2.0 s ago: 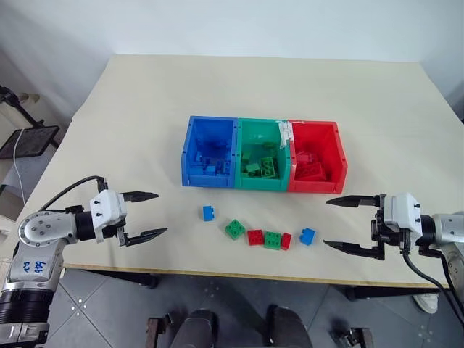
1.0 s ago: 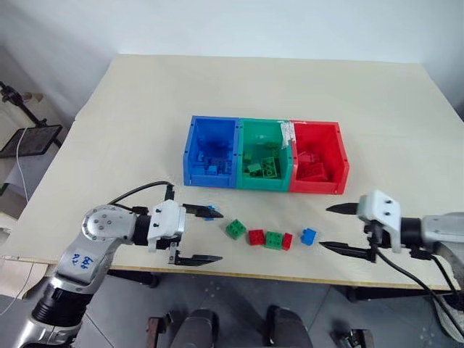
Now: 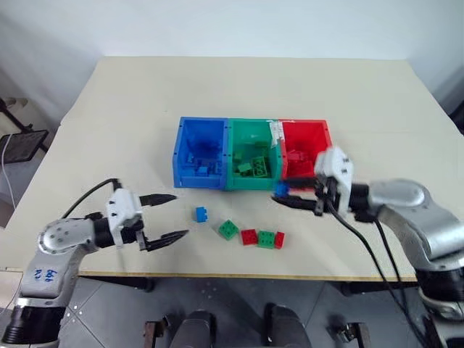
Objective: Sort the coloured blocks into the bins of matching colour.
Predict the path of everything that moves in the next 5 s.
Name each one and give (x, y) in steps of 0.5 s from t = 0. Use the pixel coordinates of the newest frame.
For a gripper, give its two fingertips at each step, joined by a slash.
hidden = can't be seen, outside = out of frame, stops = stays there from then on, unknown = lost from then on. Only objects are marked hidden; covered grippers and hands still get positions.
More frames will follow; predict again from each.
blue toy block: (281, 190) (202, 137) (205, 148) (210, 148) (216, 147) (214, 147) stops
narrow red toy block: (279, 240) (278, 241) (277, 240) (281, 240) (285, 241) (283, 240) (299, 191) (313, 151) (304, 157) stops
green toy block: (266, 239) (265, 240) (264, 240) (267, 240) (271, 240) (270, 240) (268, 239) (269, 241) (267, 240) (266, 240) (267, 229)
left gripper: (178, 197)/(189, 231) (157, 197)/(176, 228) (178, 191)/(192, 224) (205, 202)/(211, 240) (222, 215)/(221, 256) (215, 215)/(216, 256) (209, 186)/(218, 225) (198, 176)/(212, 212) (206, 195)/(214, 232) (205, 214)/(209, 253) (193, 219)/(200, 258)
right gripper: (281, 182)/(271, 197) (203, 125)/(192, 144) (265, 156)/(255, 189) (286, 196)/(279, 230) (297, 218)/(291, 252) (283, 229)/(278, 248) (305, 186)/(294, 198) (328, 149)/(310, 166) (332, 173)/(318, 204) (305, 209)/(300, 243) (262, 217)/(260, 243)

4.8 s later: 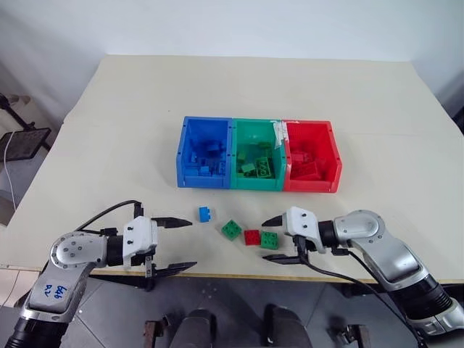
narrow red toy block: (307, 157) (302, 156) (300, 156) (297, 156) (301, 156) (301, 157) (299, 157) (300, 157) (300, 157) (304, 157) (307, 157)
green toy block: (269, 240) (264, 213) (255, 177) (247, 149) (251, 149) (251, 149) (249, 149) (250, 149) (250, 149) (254, 149) (257, 149)
square red toy block: (252, 237) (249, 237) (247, 237) (246, 238) (248, 238) (248, 236) (267, 195) (289, 167) (303, 166) (307, 167) (310, 167)
left gripper: (193, 223)/(198, 262) (194, 212)/(202, 250) (184, 198)/(198, 233) (176, 189)/(193, 222) (188, 204)/(196, 240) (189, 214)/(195, 252) (184, 202)/(195, 237) (174, 190)/(189, 222) (160, 186)/(176, 216) (200, 204)/(204, 239) (232, 215)/(230, 244)
right gripper: (261, 225)/(262, 257) (264, 205)/(257, 222) (268, 177)/(259, 203) (281, 173)/(273, 207) (283, 200)/(282, 236) (260, 221)/(261, 246) (269, 188)/(265, 204) (295, 166)/(286, 188) (312, 173)/(299, 207) (315, 210)/(311, 247) (317, 219)/(311, 257)

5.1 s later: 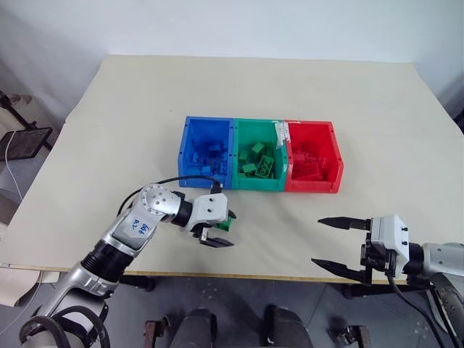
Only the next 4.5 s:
green toy block: (258, 149) (259, 150) (260, 150) (251, 154) stops
green toy block: (224, 223) (223, 219) (252, 152) (249, 143) stops
blue toy block: hidden hidden (208, 214) (203, 215) (204, 215) (204, 215) (203, 215) (203, 169) (211, 154) (212, 155)
left gripper: (236, 217)/(234, 244) (238, 218)/(238, 232) (260, 145)/(270, 156) (242, 134)/(258, 162) (156, 178)/(170, 210) (170, 195)/(180, 224) (206, 206)/(210, 228) (204, 160)/(215, 175) (196, 136)/(218, 157) (148, 198)/(157, 232)
right gripper: (318, 221)/(311, 259) (319, 219)/(310, 255) (362, 168)/(333, 195) (347, 166)/(321, 194) (307, 187)/(297, 223) (302, 197)/(295, 233) (306, 205)/(299, 240) (319, 175)/(302, 210) (330, 159)/(307, 193) (315, 194)/(308, 231)

